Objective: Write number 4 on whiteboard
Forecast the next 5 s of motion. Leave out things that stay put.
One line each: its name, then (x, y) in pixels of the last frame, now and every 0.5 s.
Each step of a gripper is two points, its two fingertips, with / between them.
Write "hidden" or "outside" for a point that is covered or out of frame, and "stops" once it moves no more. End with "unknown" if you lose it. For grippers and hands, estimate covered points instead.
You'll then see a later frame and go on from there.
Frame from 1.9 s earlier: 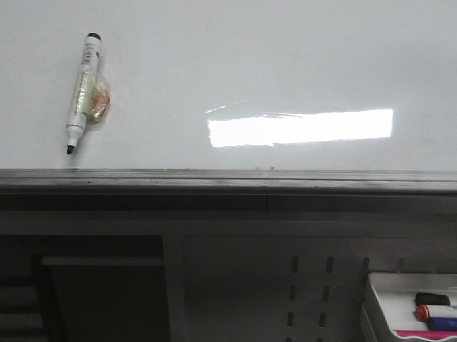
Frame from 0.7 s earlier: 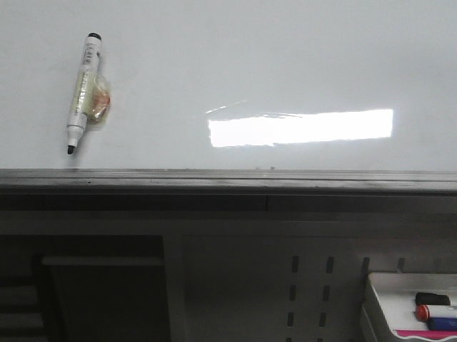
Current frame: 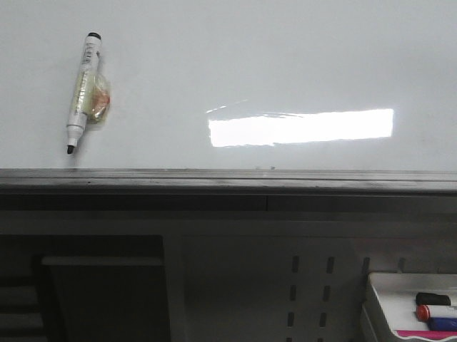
white marker with taped red magnet: (85, 94) (85, 94) (85, 94) (85, 94) (90, 93) (108, 88) (165, 71) (184, 67) (187, 46) (190, 19) (203, 16)
left gripper: outside outside outside (99, 123)/(70, 100) (98, 123)/(73, 103) (103, 125)/(85, 110) (147, 124)/(130, 94) (161, 126)/(145, 88) (119, 104)/(105, 75) (66, 74)/(55, 57) (33, 58)/(25, 48)
right gripper: outside outside outside outside outside outside (289, 0)/(336, 11) (195, 29)/(259, 35) outside outside outside

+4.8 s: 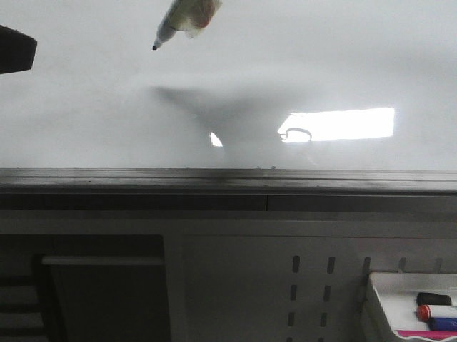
white marker with taped red magnet: (191, 3) (221, 35) (239, 65) (214, 85) (187, 87) (161, 89) (108, 87) (64, 87) (79, 95) stops
left gripper: (34, 57)/(25, 47) (33, 59)/(25, 49) (33, 61)/(25, 50) (33, 61)/(25, 50) (73, 93)/(61, 75) (113, 124)/(96, 99) (108, 134)/(92, 96) (75, 124)/(70, 72) (90, 124)/(93, 69) (90, 115)/(87, 58) (78, 88)/(61, 52)
right gripper: outside outside (231, 55)/(256, 52) (204, 75)/(228, 71) (175, 75)/(204, 71) (146, 75)/(180, 71) (132, 57)/(184, 55) (138, 31)/(213, 32) (141, 34)/(214, 34) (144, 36)/(215, 34) (159, 25)/(212, 23)

